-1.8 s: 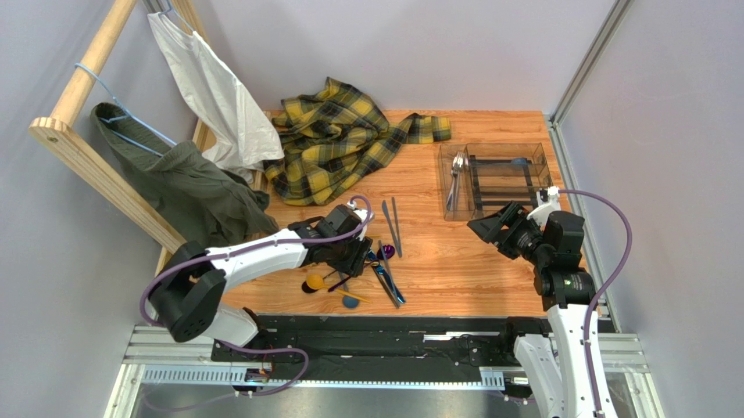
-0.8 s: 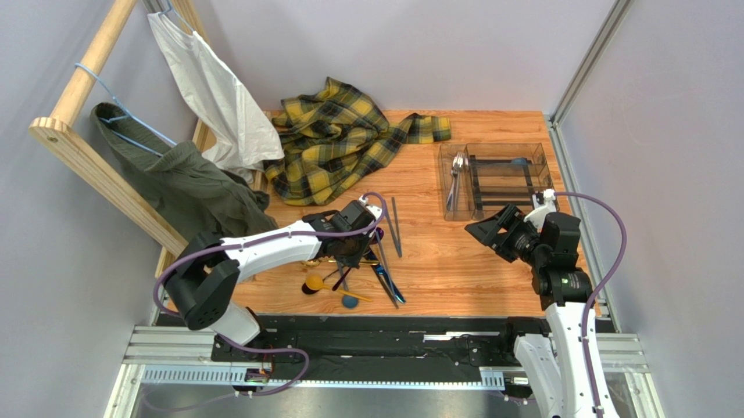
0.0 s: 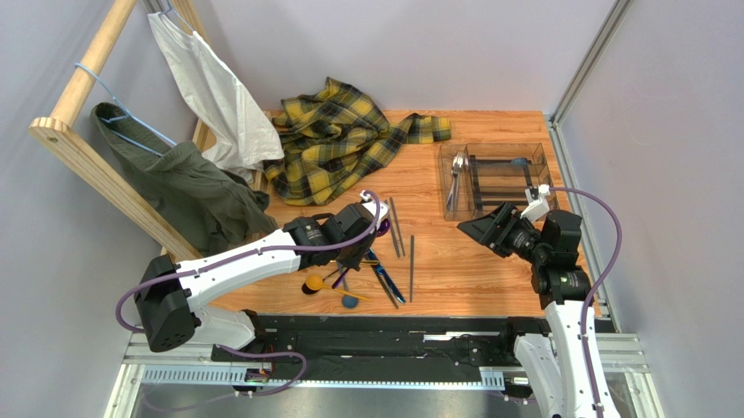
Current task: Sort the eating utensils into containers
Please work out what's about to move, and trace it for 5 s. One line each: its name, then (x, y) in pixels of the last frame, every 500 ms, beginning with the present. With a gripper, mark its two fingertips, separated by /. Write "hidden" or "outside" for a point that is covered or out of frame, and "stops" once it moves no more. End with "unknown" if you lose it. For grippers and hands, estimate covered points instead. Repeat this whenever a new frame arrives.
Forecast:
shiny purple spoon: (358, 255) (387, 257) (408, 262) (413, 270) (414, 271) (416, 271) (417, 271) (419, 254) (422, 216) (443, 183) (475, 151)
robot's left gripper: (360, 257)/(360, 257) (388, 261)/(388, 261) (409, 265)/(409, 265) (415, 272)/(415, 272) (415, 272)/(416, 274) (394, 255)/(416, 277) (375, 246)/(400, 268) (343, 236)/(370, 252) (331, 241)/(357, 257) (317, 243)/(343, 260) (311, 245)/(337, 261)
robot's right gripper: (460, 224)/(472, 233) (454, 229)/(465, 236) (441, 239)/(449, 245) (442, 242)/(446, 246) (445, 244)/(445, 244) (447, 246)/(447, 246) (448, 246)/(448, 246) (449, 230)/(449, 230) (454, 187)/(454, 187) (468, 168)/(468, 168) (511, 136)/(511, 136)

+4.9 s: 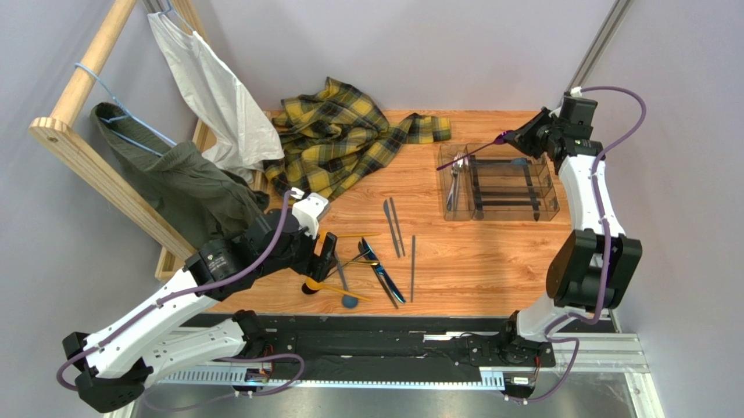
shiny purple spoon: (472, 152) (496, 142) (503, 139) (504, 146) (505, 146) (507, 147) (505, 156) (503, 163) stops
blue-grey plastic utensil: (502, 161) (502, 161) (502, 161) (502, 161) (502, 161) (502, 161) (502, 161) (531, 151) stops
robot's right gripper: (508, 137)/(508, 137) (531, 133)/(531, 133) (541, 129)/(541, 129) (538, 140)/(538, 140) (539, 141)/(539, 141) (544, 142)/(544, 142) (535, 140)/(538, 145) (534, 137)/(539, 148) (535, 128)/(543, 142) (546, 115)/(561, 136) (547, 128)/(550, 132)

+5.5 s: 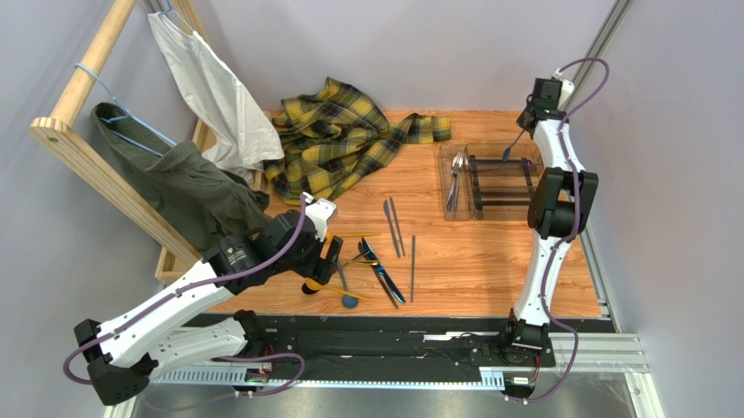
blue-grey plastic utensil: (514, 143) (526, 146) hidden (492, 157) (491, 157) (491, 154) (493, 153) (495, 156) stops
robot's right gripper: (531, 125)/(531, 125) (547, 118)/(547, 118) (534, 110)/(534, 110) (519, 127)/(519, 127) (512, 133)/(512, 133) (521, 141)/(521, 141) (510, 144)/(510, 144) (515, 148)/(515, 149) (517, 132)/(519, 153) (518, 117)/(521, 139) (508, 138)/(514, 157)

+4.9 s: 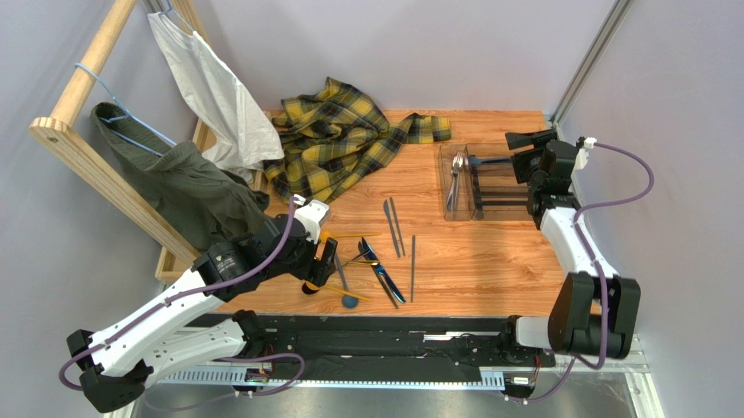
blue-grey round spoon: (343, 279) (343, 279) (343, 279) (343, 279) (345, 279) (346, 278) (352, 264) (362, 237) (372, 232) (389, 249) (397, 265)
orange plastic spoon: (336, 289) (336, 289) (336, 289) (336, 289) (336, 289) (335, 289) (335, 281) (336, 268) stops
robot's left gripper: (309, 253)/(335, 268) (308, 253)/(336, 268) (309, 256)/(337, 270) (325, 267)/(348, 274) (336, 269)/(353, 272) (346, 268)/(352, 269) (358, 260)/(358, 260) (369, 229)/(369, 229) (377, 220)/(377, 220) (398, 241)/(398, 241) (406, 255)/(406, 255)
robot's right gripper: (510, 134)/(514, 154) (493, 168)/(504, 184) (482, 212)/(498, 225) (476, 234)/(493, 246) (474, 239)/(490, 250) (473, 242)/(489, 252) (472, 245)/(487, 256) (469, 239)/(483, 250) (459, 235)/(472, 244) (426, 238)/(436, 245) (412, 221)/(420, 227)

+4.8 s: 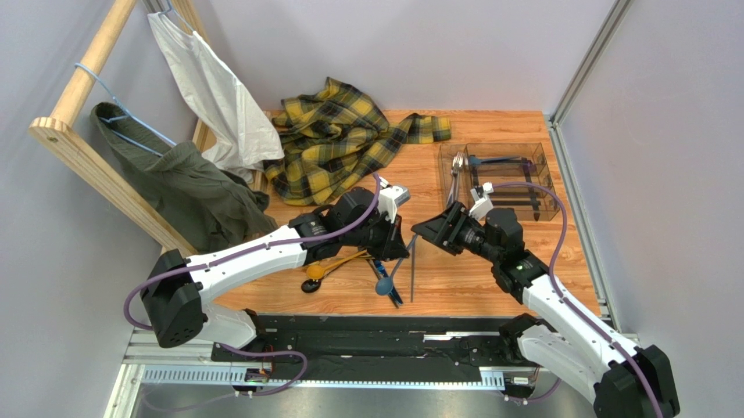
blue-grey round spoon: (398, 264) (395, 266) (395, 266) (399, 265) (404, 261) (406, 238) (426, 194) (462, 152) (490, 146) (498, 138) (496, 145)
robot's left gripper: (407, 253)/(407, 253) (405, 255)/(405, 255) (406, 254)/(406, 254) (381, 244)/(394, 252) (328, 238)/(356, 250) (297, 243)/(328, 255) (293, 246)/(325, 259) (284, 246)/(318, 257) (286, 248)/(319, 259) (292, 250)/(325, 263) (295, 251)/(327, 264)
robot's right gripper: (413, 227)/(423, 234) (404, 228)/(411, 232) (408, 232)/(408, 232) (414, 233)/(414, 233) (420, 232)/(420, 232) (419, 209)/(419, 209) (443, 155)/(443, 155) (489, 120)/(489, 120) (515, 122)/(515, 122) (524, 109)/(524, 109) (523, 124)/(523, 124)

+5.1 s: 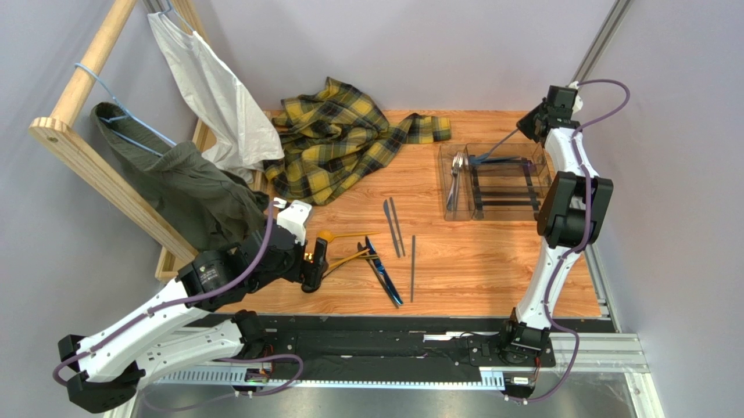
blue-grey round spoon: (495, 146) (495, 156) stops
robot's left gripper: (295, 251)/(327, 264) (296, 251)/(328, 265) (297, 252)/(329, 266) (303, 254)/(335, 268) (308, 261)/(339, 274) (320, 258)/(348, 268) (329, 263)/(351, 271) (333, 258)/(352, 266) (331, 259)/(345, 265) (331, 265)/(343, 270) (340, 267)/(344, 269)
robot's right gripper: (522, 126)/(522, 126) (514, 142)/(518, 147) (520, 122)/(530, 138) (488, 129)/(498, 146) (461, 172)/(475, 183) (441, 221)/(454, 229) (434, 235)/(446, 242) stops

